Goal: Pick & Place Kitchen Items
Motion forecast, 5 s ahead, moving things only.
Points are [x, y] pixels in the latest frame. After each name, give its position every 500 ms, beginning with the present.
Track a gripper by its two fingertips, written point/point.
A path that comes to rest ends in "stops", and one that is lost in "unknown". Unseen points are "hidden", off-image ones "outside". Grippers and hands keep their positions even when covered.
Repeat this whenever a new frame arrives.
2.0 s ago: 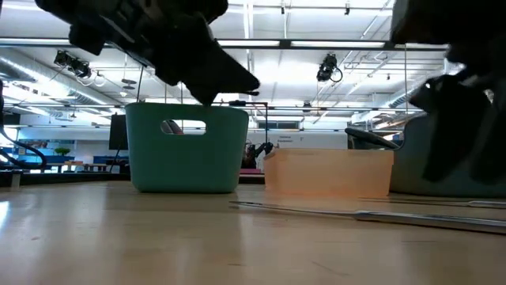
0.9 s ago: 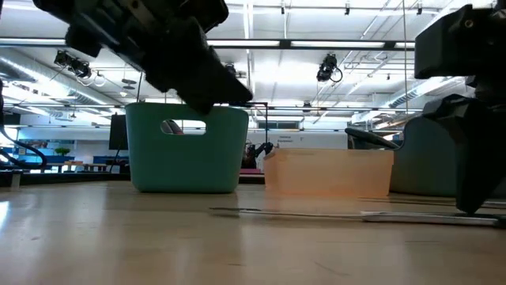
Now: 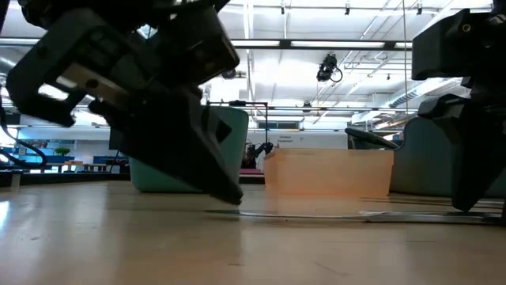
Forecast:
silver table knife: [365, 216] [369, 217] [378, 218] [378, 218] [373, 215] [376, 212] [379, 208] [383, 205] [380, 200] [382, 175] [376, 126]
robot's left gripper: [233, 193]/[233, 193] [222, 207]/[222, 207] [222, 239]/[222, 239] [221, 241]/[221, 241] [220, 242]/[220, 242] [224, 240]/[223, 240] [233, 232]/[231, 234] [239, 221]/[236, 222] [246, 172]/[244, 172] [240, 137]/[239, 136] [215, 43]/[214, 42]
robot's right gripper: outside/[465, 218] outside/[465, 218] outside/[485, 217] outside/[473, 219] outside/[490, 236] outside/[500, 238] outside/[498, 220] outside/[485, 198] outside/[489, 198] [481, 150]/[463, 152] [493, 172]/[475, 174]

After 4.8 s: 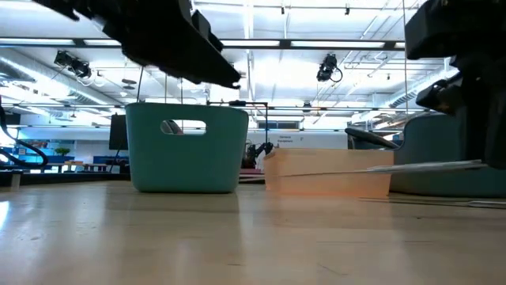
silver table knife: [372, 170] [383, 59] [387, 15] [387, 16] [369, 42] [338, 85] [317, 130] hidden hidden hidden hidden
robot's left gripper: [232, 77]/[230, 76] [174, 11]/[173, 10] [148, 37]/[148, 37] [145, 49]/[144, 47] [145, 50]/[143, 48] [145, 50]/[144, 48] [145, 49]/[144, 48] stops
robot's right gripper: [491, 165]/[474, 167] [464, 111]/[448, 117] outside [410, 22]/[403, 30] [390, 36]/[386, 42] [377, 86]/[378, 89] [351, 121]/[355, 122] [344, 155]/[348, 155] [344, 186]/[348, 186] [330, 165]/[343, 165] [308, 66]/[310, 69]

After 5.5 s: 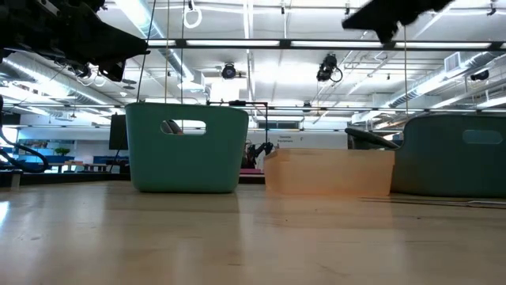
silver table knife: [455, 203] [455, 203] [455, 203] [455, 203] [455, 203] [455, 203] [447, 205] [414, 212] [387, 215] [376, 212] [376, 212]
robot's left gripper: [146, 45]/[144, 44] [146, 45]/[144, 44] [146, 45]/[144, 44] [146, 45]/[144, 43] [146, 44]/[145, 43] [146, 44]/[144, 43] [146, 44]/[145, 43] [146, 43]/[145, 41] outside outside [277, 151]/[277, 151]
robot's right gripper: [340, 21]/[340, 21] [386, 53]/[386, 53] [445, 79]/[445, 79] [504, 161]/[494, 163] outside outside outside/[501, 213] [487, 252]/[478, 251] [436, 240]/[430, 240] [424, 237]/[419, 237] [422, 236]/[417, 236]

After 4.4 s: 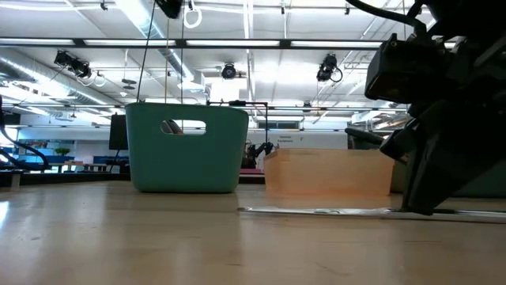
silver table knife: [376, 212] [376, 212] [376, 212] [376, 212] [376, 212] [382, 212] [388, 212] [392, 210] [394, 207] [397, 204] [392, 192]
robot's left gripper: outside [271, 127]/[271, 126] [278, 193]/[278, 194] [272, 212]/[272, 213] [261, 225]/[261, 225] [266, 249]/[266, 249] [269, 249]/[269, 249] [269, 249]/[269, 249] [271, 247]/[271, 247] [253, 164]/[251, 164] [201, 65]/[201, 64]
robot's right gripper: [424, 237]/[419, 237] [422, 237]/[418, 236] [422, 236]/[417, 236] [422, 236]/[417, 236] [428, 200]/[416, 203] outside outside/[496, 211] outside outside outside/[500, 209] outside/[502, 195]

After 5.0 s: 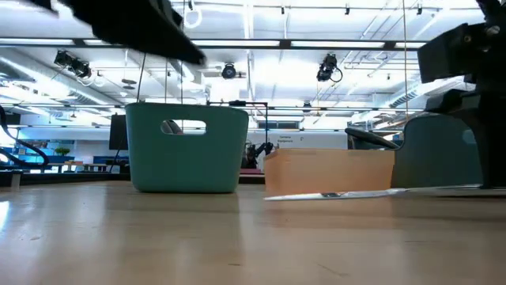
silver table knife: [392, 192] [404, 119] [416, 46] [423, 6] [417, 11] [409, 9] hidden [348, 63] [333, 117] [324, 149] hidden
robot's left gripper: [201, 65]/[201, 64] [147, 54]/[147, 54] [141, 60]/[141, 60] stops
robot's right gripper: outside/[502, 195] [486, 171]/[467, 169] [413, 5]/[403, 16] outside [428, 23]/[421, 31] [411, 13]/[410, 19] outside/[391, 3] [380, 59]/[383, 61] [367, 111]/[370, 112] [344, 144]/[348, 145] [339, 171]/[344, 171]

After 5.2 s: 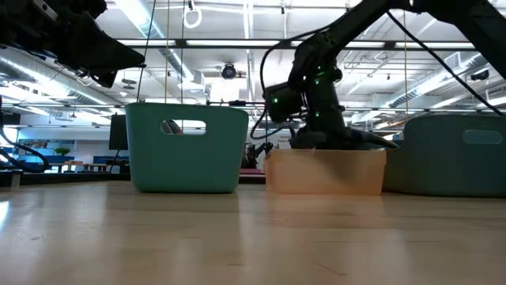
robot's left gripper: [142, 59]/[141, 58] [142, 59]/[141, 58] [143, 59]/[143, 59] [157, 57]/[157, 57] [145, 57]/[145, 57] [132, 53]/[132, 52] [124, 58]/[123, 58] [127, 54]/[127, 54] [125, 57]/[125, 57] stops
robot's right gripper: [342, 185]/[347, 183] [344, 176]/[351, 172] [303, 86]/[306, 85] [354, 29]/[354, 30] [385, 16]/[384, 17] [385, 49]/[385, 50] [384, 63]/[383, 63] [395, 36]/[394, 36] [408, 41]/[408, 41] [400, 63]/[399, 63] [402, 56]/[400, 58]

